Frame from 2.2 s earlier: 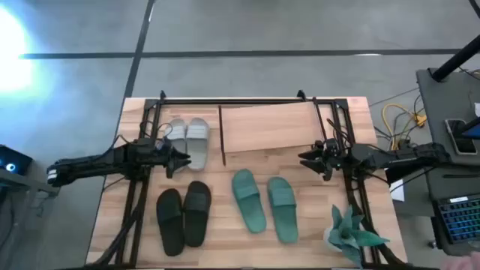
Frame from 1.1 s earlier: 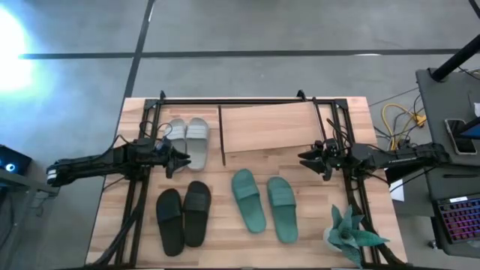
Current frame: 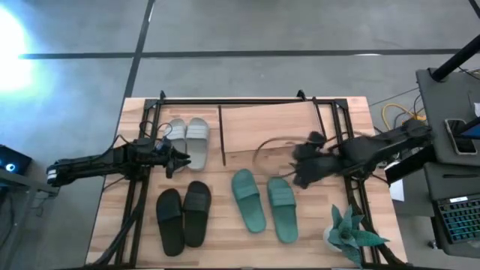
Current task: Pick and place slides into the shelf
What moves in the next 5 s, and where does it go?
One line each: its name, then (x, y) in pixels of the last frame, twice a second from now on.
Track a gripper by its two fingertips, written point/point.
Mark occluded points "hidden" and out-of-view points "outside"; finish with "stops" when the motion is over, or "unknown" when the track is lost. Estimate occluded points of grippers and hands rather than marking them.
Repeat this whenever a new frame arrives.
teal slide: (283, 208) (283, 208) (283, 208) (282, 206) (282, 204) (279, 199) (277, 190) (281, 167) (285, 138) (283, 130) (280, 125)
robot's right gripper: (289, 162)/(293, 153) (282, 189)/(282, 178) (284, 212)/(285, 201) (281, 207)/(282, 198) (280, 193)/(282, 185) (277, 185)/(277, 184) (272, 181)/(272, 181) (277, 147)/(277, 147) (276, 123)/(276, 123) (273, 110)/(273, 110) (275, 114)/(275, 114)

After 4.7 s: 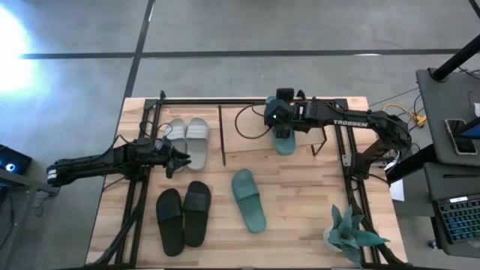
robot's right gripper: (275, 110)/(275, 110) (275, 110)/(275, 109) (276, 112)/(276, 112) (282, 118)/(284, 111) (280, 114)/(282, 106) (280, 149)/(281, 140) (263, 200)/(262, 191) (246, 199)/(246, 191) (249, 197)/(249, 188) (249, 187)/(249, 180) (244, 183)/(244, 183)

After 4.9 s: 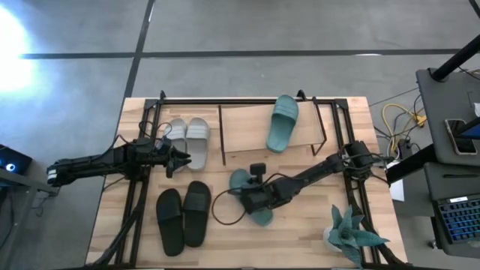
teal slide: (250, 197) (245, 180) (245, 121) (250, 126) (259, 122) (261, 125) (262, 126) stops
robot's right gripper: (247, 182)/(247, 182) (246, 157)/(246, 157) (253, 104)/(253, 104) (254, 110)/(254, 110) (264, 108)/(264, 108) (267, 111)/(269, 108) (270, 122)/(273, 115) (295, 124)/(299, 120) (313, 116)/(313, 116) (303, 114)/(303, 114) (299, 105)/(299, 105)

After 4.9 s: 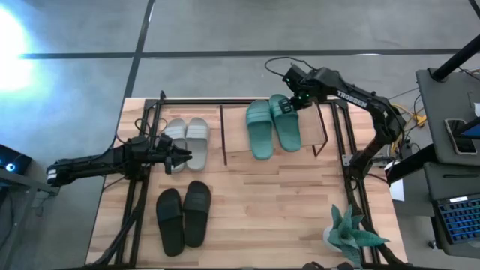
robot's left gripper: (192, 154)/(193, 157) (192, 144)/(191, 146) (183, 126)/(182, 128) (168, 119)/(164, 123) (185, 122)/(187, 127) (176, 123)/(181, 130) (174, 133)/(179, 142) (175, 142)/(180, 150) (175, 149)/(180, 157) (171, 141)/(176, 149) (174, 137)/(177, 146)
robot's right gripper: (296, 107)/(296, 107) (308, 94)/(308, 94) (301, 100)/(301, 100) (280, 126)/(280, 126) (276, 120)/(277, 118) (283, 116)/(290, 108) (285, 119)/(293, 109) (286, 122)/(292, 111) (285, 134)/(290, 122) stops

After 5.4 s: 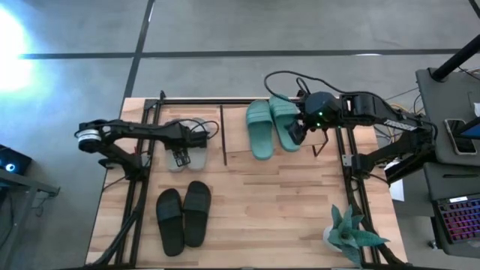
light gray slide: (175, 145) (175, 141) (173, 137) (173, 135) (173, 133) stops
robot's left gripper: (179, 140)/(181, 148) (179, 136)/(181, 144) (175, 132)/(177, 140) (175, 132)/(176, 138) (176, 137)/(176, 137) (179, 125)/(179, 125) (174, 125)/(174, 126) (170, 122)/(173, 130) (171, 120)/(175, 128) (168, 120)/(172, 128) (169, 120)/(169, 120)
robot's right gripper: (285, 126)/(294, 118) (286, 122)/(295, 115) (285, 121)/(295, 114) (285, 121)/(295, 113) (285, 121)/(295, 114) (286, 121)/(294, 114) (288, 123)/(296, 115) (293, 128)/(301, 120) (293, 122)/(301, 115) (292, 119)/(301, 113) (292, 118)/(301, 112)

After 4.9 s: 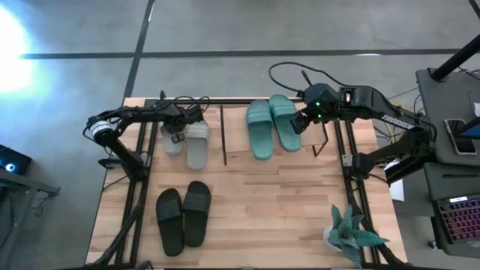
light gray slide: (173, 130) (178, 126) (194, 157) (214, 179) (233, 200) (241, 200) (242, 187) (244, 173) stops
robot's left gripper: (170, 120)/(170, 120) (169, 114)/(169, 114) (189, 145)/(189, 145) (210, 173)/(210, 173) (230, 191)/(230, 191) (239, 180)/(239, 180) (240, 161)/(240, 161) (240, 154)/(242, 160) (240, 169)/(244, 180) (223, 178)/(226, 191) (197, 152)/(202, 162)
robot's right gripper: (292, 118)/(301, 112) (292, 118)/(301, 112) (292, 119)/(300, 112) (296, 119)/(304, 111) (309, 117)/(317, 110) (311, 118)/(318, 110) (312, 118)/(319, 109) (314, 121)/(320, 112) stops

